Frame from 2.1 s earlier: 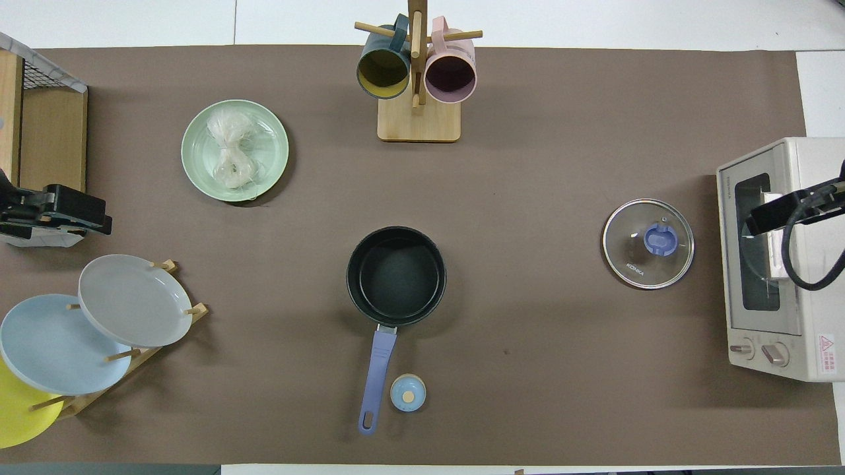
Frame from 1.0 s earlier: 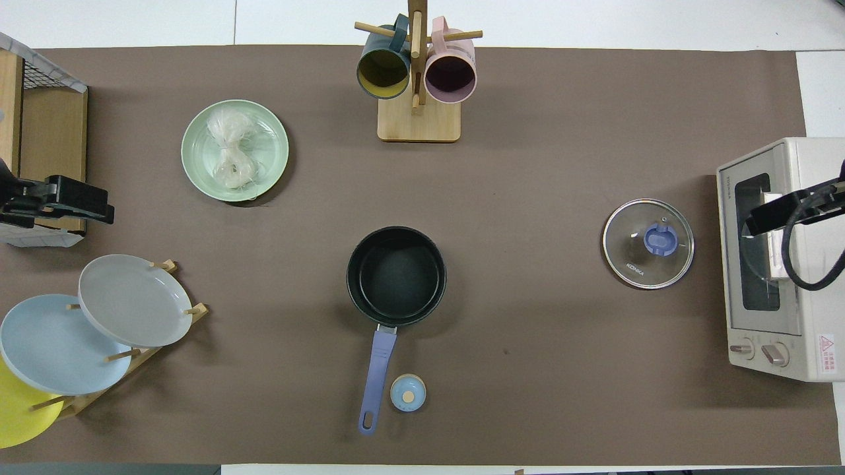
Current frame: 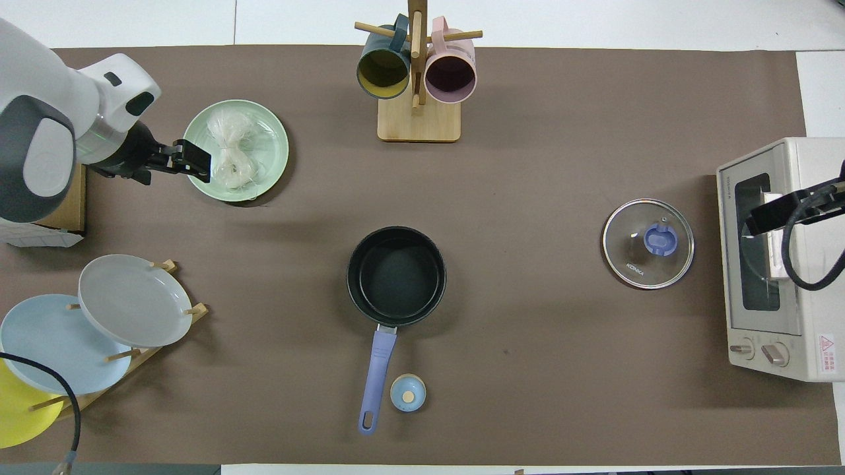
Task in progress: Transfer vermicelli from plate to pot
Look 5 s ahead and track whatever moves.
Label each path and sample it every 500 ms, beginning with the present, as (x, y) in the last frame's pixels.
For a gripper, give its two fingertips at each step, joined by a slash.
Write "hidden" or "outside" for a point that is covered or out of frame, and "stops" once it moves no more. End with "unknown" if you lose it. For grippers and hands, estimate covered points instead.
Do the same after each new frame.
white vermicelli bundle: (232, 148) (232, 148) (232, 148) (232, 148) (232, 149) (222, 150) (231, 169) (308, 218) (370, 269) (398, 299) (403, 296)
robot's left gripper: (204, 174)/(148, 176) (240, 159)/(191, 161) (252, 154)/(207, 153) (253, 154)/(209, 152) (238, 154)/(226, 153) (219, 151)/(208, 152) (214, 170)/(201, 173) (310, 216)/(296, 220) (377, 269)/(363, 272) (399, 306)/(386, 308) (407, 300)/(395, 302)
robot's right gripper: (825, 207)/(754, 225) (825, 207)/(754, 225) (825, 207)/(754, 225) (825, 207)/(754, 225) (825, 207)/(754, 225) (824, 210)/(753, 229) (770, 218)/(708, 235) (708, 204)/(656, 219) (682, 218)/(635, 232) (671, 223)/(628, 240) (677, 226)/(634, 244)

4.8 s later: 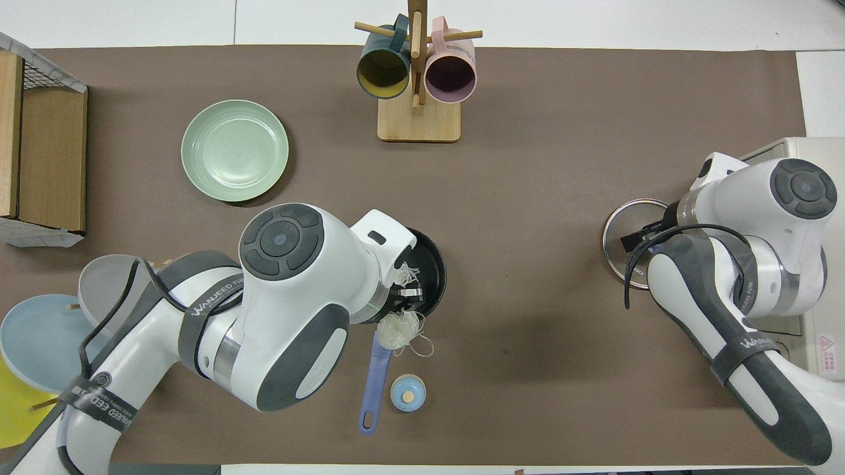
white vermicelli bundle: (397, 303) (408, 288) (403, 281) (398, 279) (396, 278) (396, 278) (396, 278) hidden hidden hidden hidden
glass lid with blue knob: (648, 244) (648, 244) (648, 244) (648, 244) (647, 243) (614, 229) (538, 224) (434, 256) hidden hidden hidden
robot's left gripper: (403, 302)/(391, 304) (410, 288)/(399, 290) (406, 280)/(395, 282) (416, 273)/(372, 281) (344, 216)/(287, 228) (230, 206)/(169, 211) (209, 204)/(148, 208) (172, 195)/(108, 202) (144, 205)/(72, 210) (148, 207)/(75, 211) (126, 220)/(50, 225)
robot's right gripper: (674, 225)/(631, 243) (679, 228)/(637, 245) (675, 230)/(639, 244) (671, 231)/(641, 243) (671, 230)/(641, 242) (653, 208)/(622, 222) (549, 213)/(511, 221) (441, 247)/(402, 252) (410, 263)/(374, 268) (415, 268)/(379, 273) (415, 269)/(379, 274)

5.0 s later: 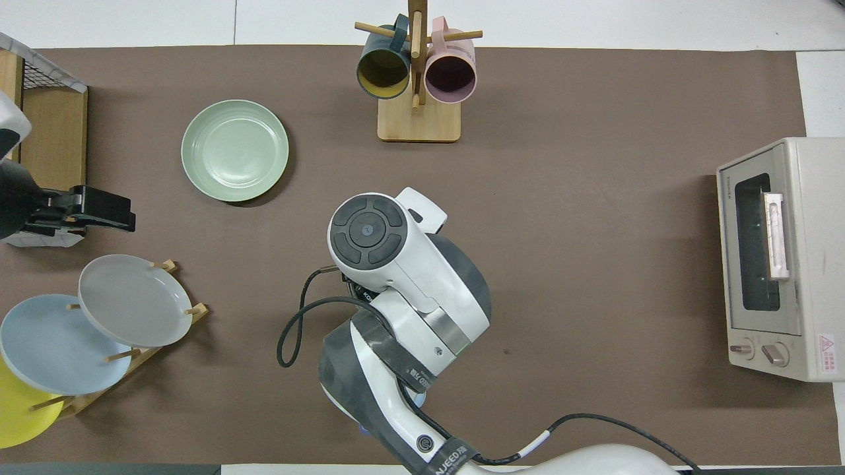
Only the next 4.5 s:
robot's right gripper: (415, 269)/(379, 274) (416, 269)/(378, 274) (466, 234)/(411, 236) (651, 193)/(588, 190) (793, 222)/(717, 216) (807, 218)/(731, 217) (806, 215)/(729, 218) (822, 213)/(745, 218) stops

